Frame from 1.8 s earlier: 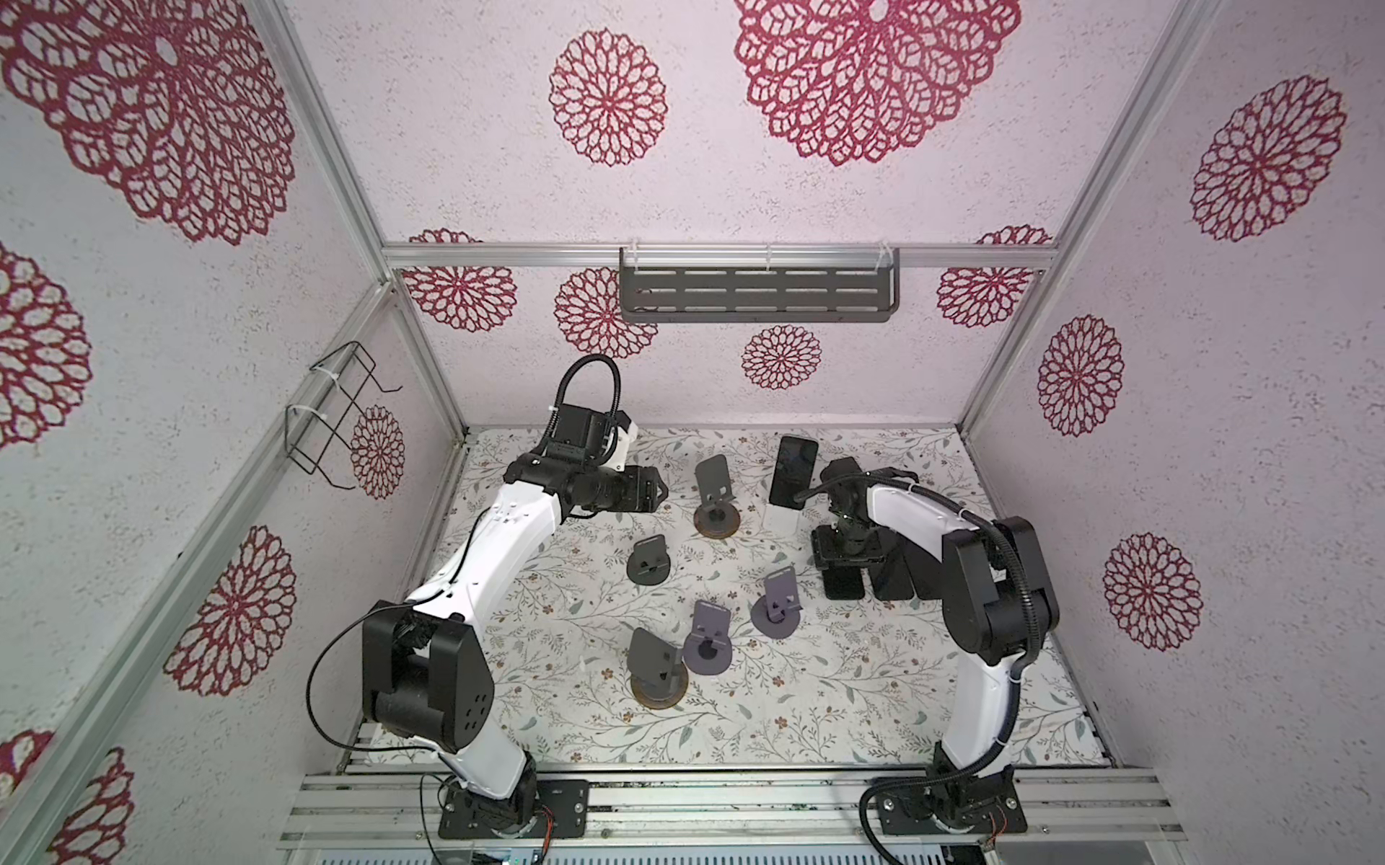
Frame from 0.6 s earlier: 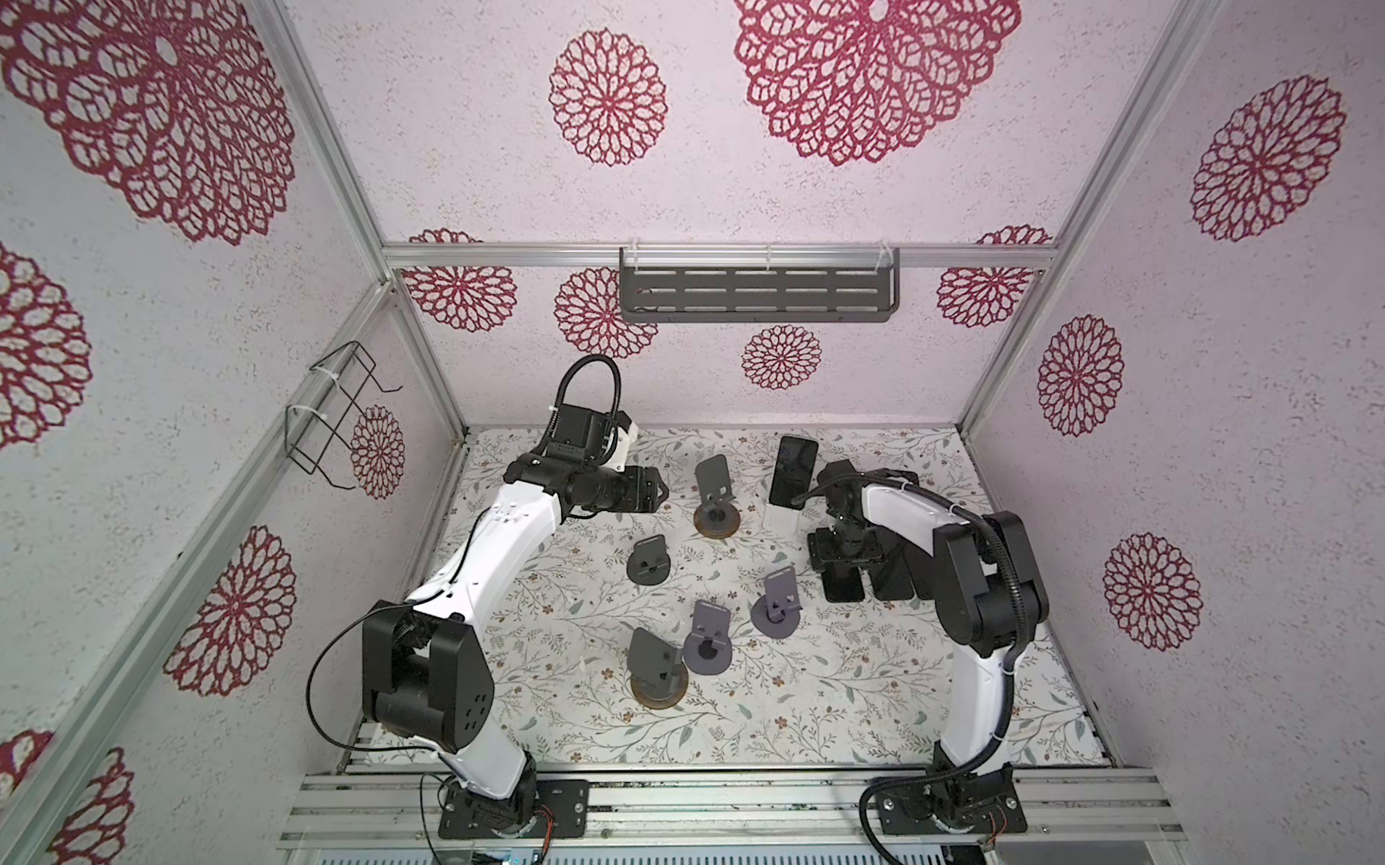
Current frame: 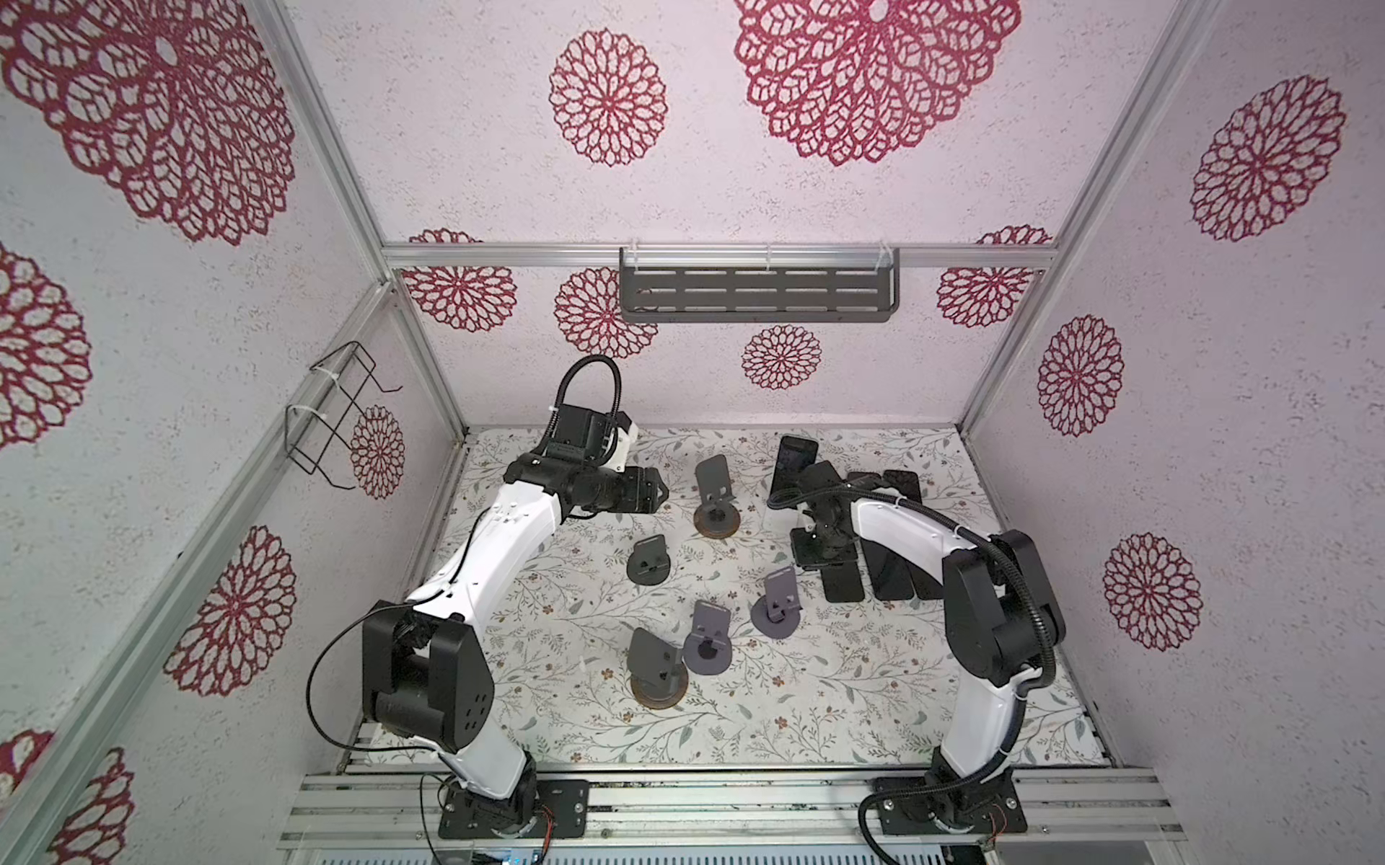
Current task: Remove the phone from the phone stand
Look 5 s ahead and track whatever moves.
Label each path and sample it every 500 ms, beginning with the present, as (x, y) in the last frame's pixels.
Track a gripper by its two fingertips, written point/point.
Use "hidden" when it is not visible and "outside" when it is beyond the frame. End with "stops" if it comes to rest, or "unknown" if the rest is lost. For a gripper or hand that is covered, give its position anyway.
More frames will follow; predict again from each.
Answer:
right gripper: (799, 564)/(814, 564) (802, 574)/(816, 574) (809, 574)/(822, 574) (814, 566)/(827, 566) (827, 533)/(837, 528) (831, 487)/(835, 476) (811, 465)/(814, 453) (804, 459)/(808, 446) (803, 456)/(807, 444) (804, 453)/(809, 443) (809, 441)/(813, 430)

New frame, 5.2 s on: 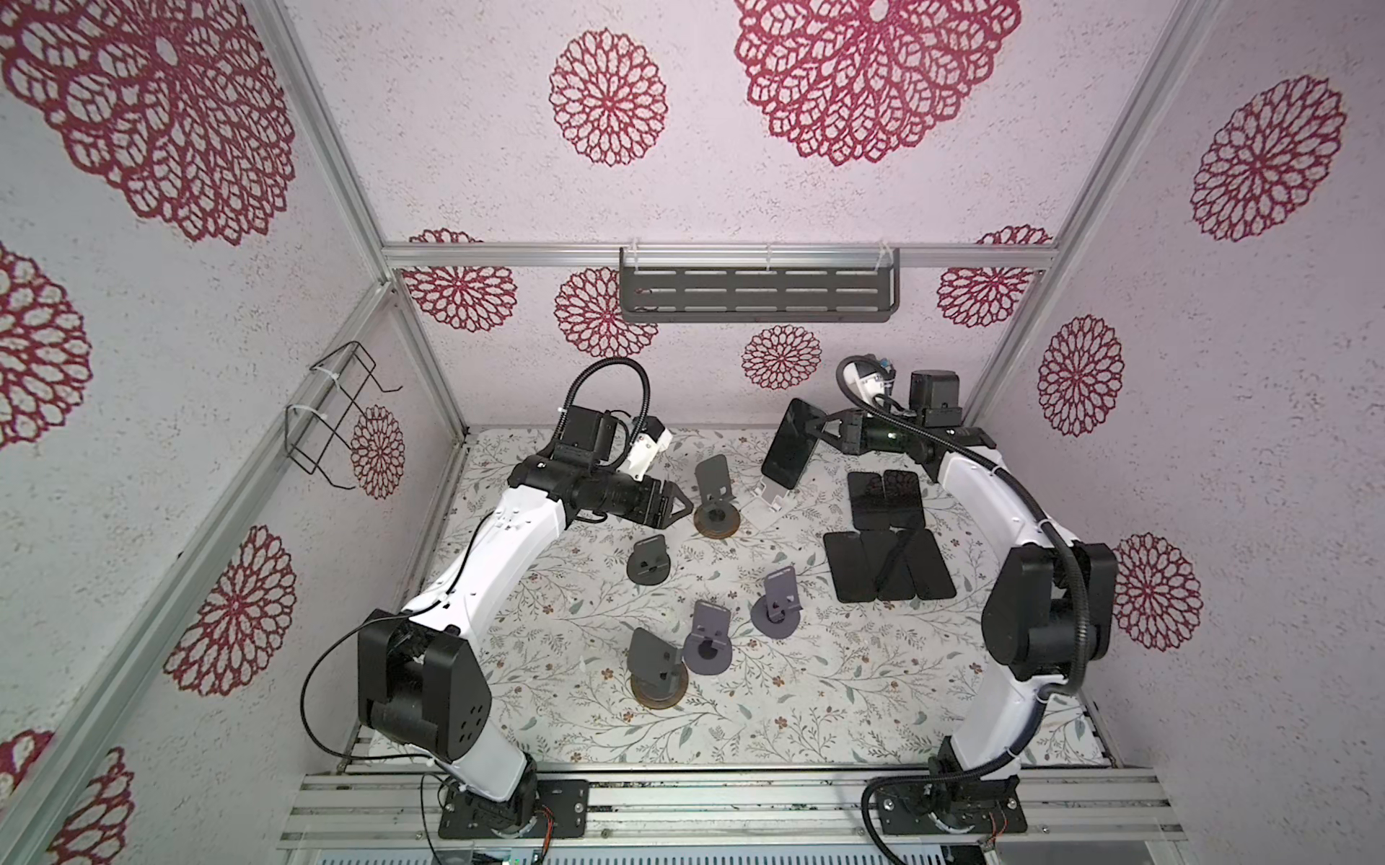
black smartphone: (792, 443) (792, 495) (783, 526) (781, 526) (770, 513) (757, 489) (762, 491) (762, 489) (763, 487) (810, 482) (860, 483)
left gripper: (692, 513)/(692, 504) (752, 505)/(754, 496) (784, 496)/(784, 486) (788, 492)/(788, 483) (773, 482)/(775, 474) (748, 461)/(746, 450) (753, 462)/(751, 451) (753, 460)/(751, 449) (757, 458)/(754, 440) (699, 442)/(697, 427) (634, 469)/(634, 457)
right gripper: (811, 432)/(816, 422) (817, 480)/(822, 469) (797, 503)/(800, 493) (791, 501)/(791, 488) (807, 495)/(809, 487) (787, 501)/(794, 491) (756, 506)/(775, 491) (749, 503)/(775, 489) (746, 500)/(776, 487) (791, 491)/(824, 483) (842, 488)/(877, 485)

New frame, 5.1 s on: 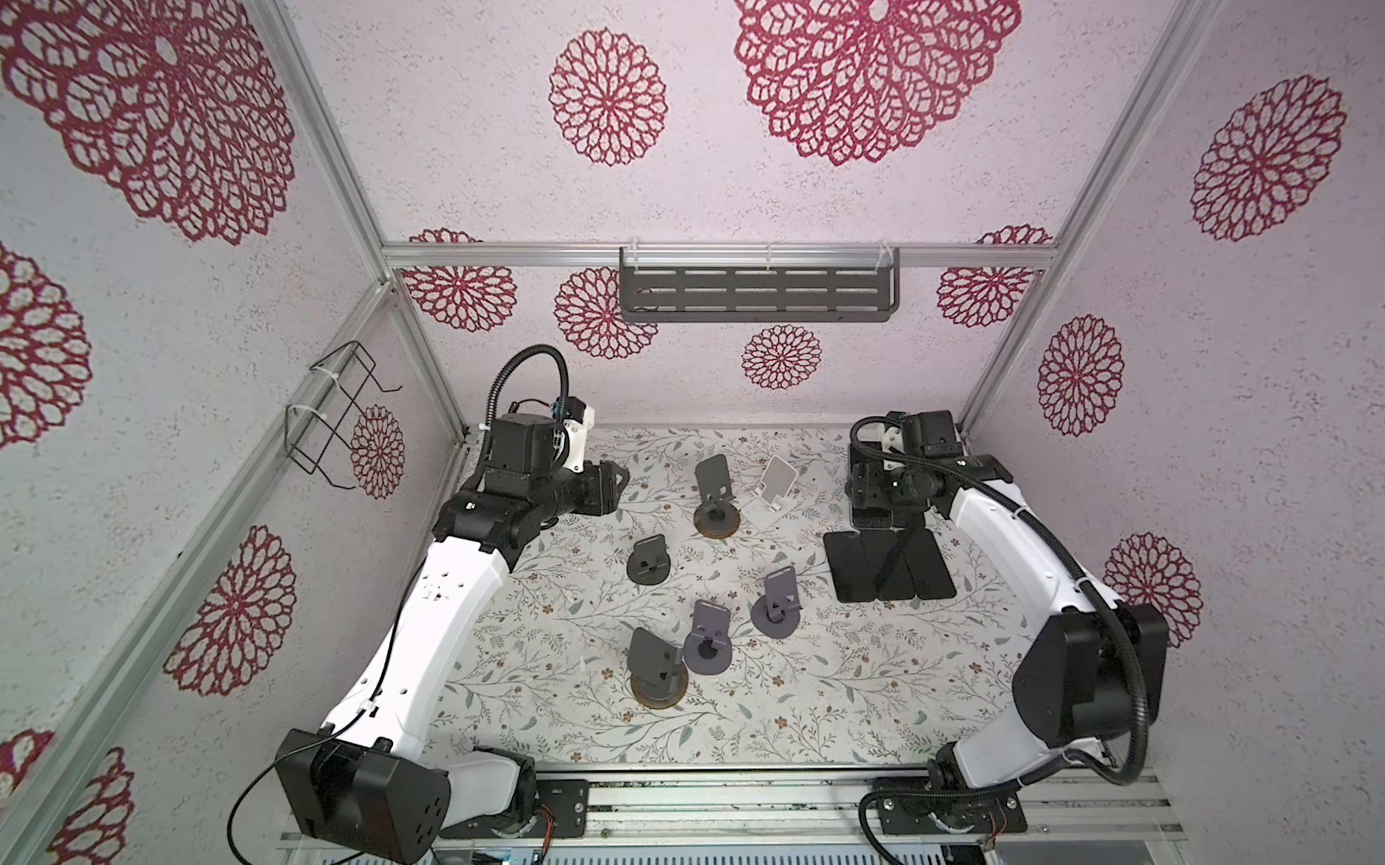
black smartphone: (866, 484) (856, 484) (843, 483) (832, 492) stops
left gripper: (628, 482)/(628, 469) (621, 500)/(621, 487) (623, 500)/(623, 487) (623, 500)/(623, 487) (623, 500)/(623, 487) (625, 500)/(625, 487) (626, 500)/(625, 487) (628, 500)/(625, 487) (628, 500)/(625, 487) (623, 499)/(621, 486) (593, 495)/(587, 482)
right gripper: (848, 489)/(883, 487) (839, 489)/(873, 486) (826, 487)/(861, 485) (814, 497)/(849, 495) (816, 503)/(850, 501) (816, 506)/(851, 504) (816, 506)/(851, 504) (815, 506)/(851, 504) (812, 505)/(855, 503) (819, 502)/(860, 500) (844, 524)/(879, 520)

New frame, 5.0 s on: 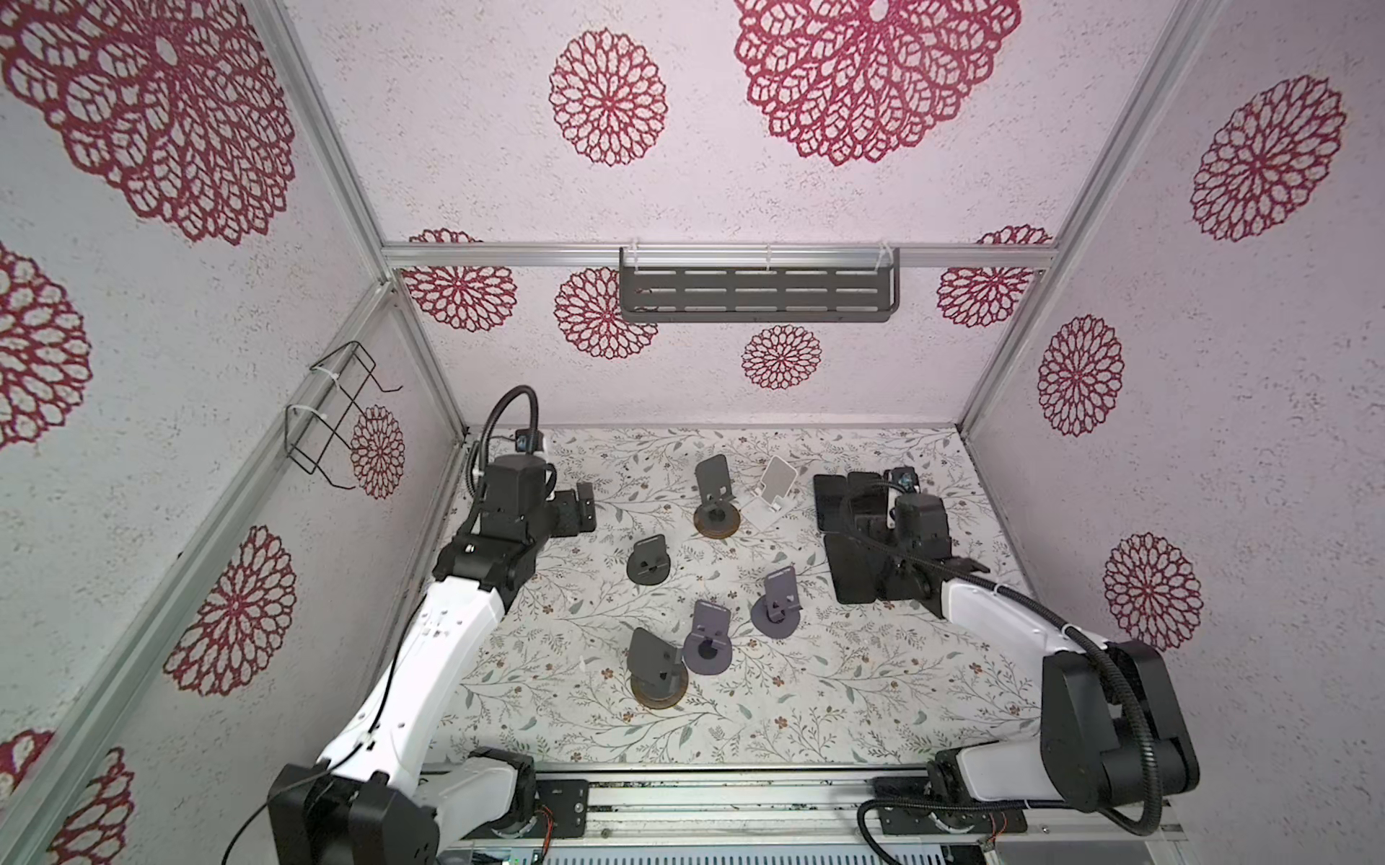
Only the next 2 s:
left gripper: (591, 495)/(584, 482) (545, 567)/(534, 551) (547, 541)/(534, 528) stops
right gripper: (846, 525)/(881, 521) (887, 551)/(931, 547) (907, 562)/(952, 556) (915, 562)/(963, 558) (919, 564)/(966, 561)

